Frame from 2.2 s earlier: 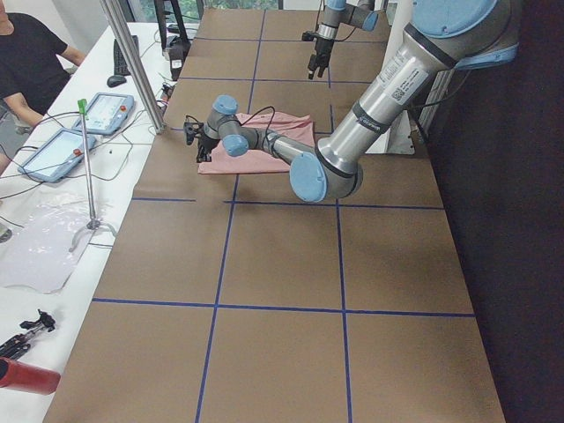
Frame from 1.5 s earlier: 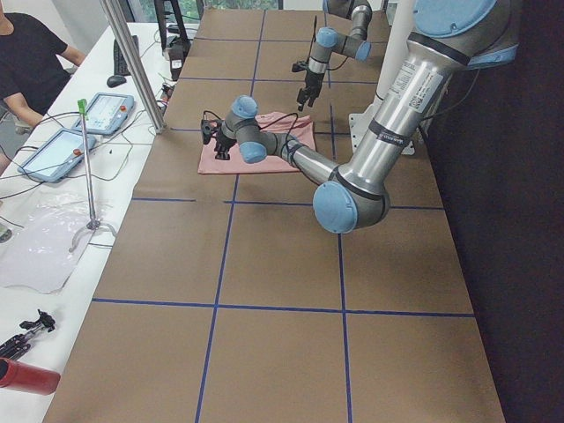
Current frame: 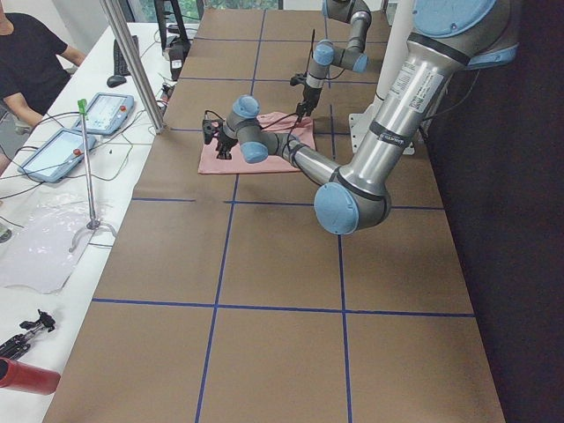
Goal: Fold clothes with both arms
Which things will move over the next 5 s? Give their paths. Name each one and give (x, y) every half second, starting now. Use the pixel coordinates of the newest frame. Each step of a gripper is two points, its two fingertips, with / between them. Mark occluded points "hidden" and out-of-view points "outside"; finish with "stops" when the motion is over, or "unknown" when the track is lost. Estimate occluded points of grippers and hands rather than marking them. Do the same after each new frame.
pink shirt: (258, 144) (258, 144) (258, 144) (260, 143) (268, 141) (274, 139) (276, 137) (276, 137) (276, 137) (277, 137) (282, 133)
robot's left gripper: (219, 158)/(218, 152) (219, 158)/(218, 151) (219, 159)/(218, 152) (223, 158)/(222, 150) (262, 151)/(258, 143) (312, 151)/(305, 142) (335, 162)/(326, 153) (340, 164)/(332, 155) (338, 165)/(331, 157) (333, 161)/(333, 161) (334, 151)/(333, 151)
robot's right gripper: (300, 122)/(309, 117) (301, 123)/(308, 118) (303, 122)/(305, 121) (304, 119)/(304, 119) (312, 112)/(312, 112) (319, 110)/(319, 110) (319, 109)/(320, 109) stops

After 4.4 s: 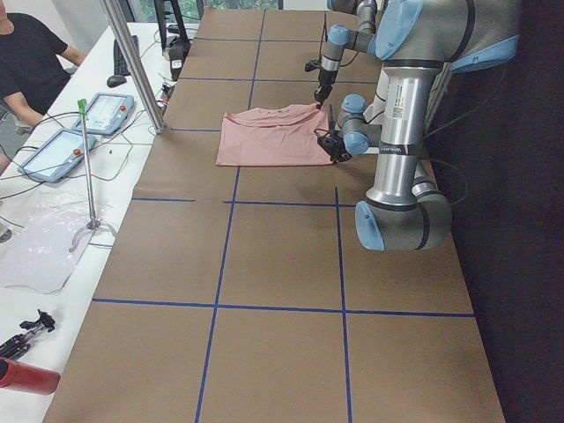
pink shirt: (276, 137) (281, 134) (286, 130) (284, 128) (276, 129) (273, 130) (271, 131) (269, 131) stops
robot's left gripper: (335, 163)/(331, 159) (333, 156)/(333, 156) (338, 135)/(338, 135) (319, 120)/(319, 120) (272, 129)/(272, 128) (264, 134)/(264, 134) (242, 146)/(242, 145) (211, 164)/(209, 155) (201, 180)/(203, 170) (181, 230)/(189, 216) (180, 296)/(194, 275)
robot's right gripper: (319, 108)/(319, 108) (319, 107)/(319, 107) (330, 94)/(330, 94) (313, 82)/(314, 82) (275, 87)/(276, 87) (265, 91)/(266, 91) (250, 102)/(251, 102) (221, 94)/(228, 90) (217, 66)/(224, 59) (228, 19)/(230, 11) (253, 2)/outside

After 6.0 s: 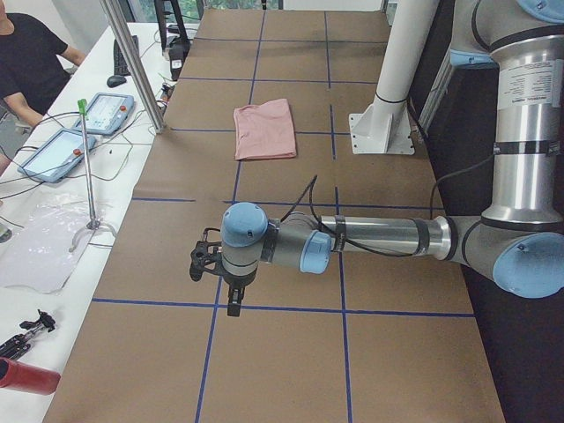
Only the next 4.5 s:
robot's left gripper: (234, 310)/(240, 277) (234, 309)/(240, 276) (245, 300)/(250, 269) (257, 313)/(265, 281) (256, 309)/(264, 277) (259, 304)/(266, 273) (260, 304)/(267, 272) (260, 303)/(267, 271) (260, 304)/(267, 272) (266, 304)/(269, 272)

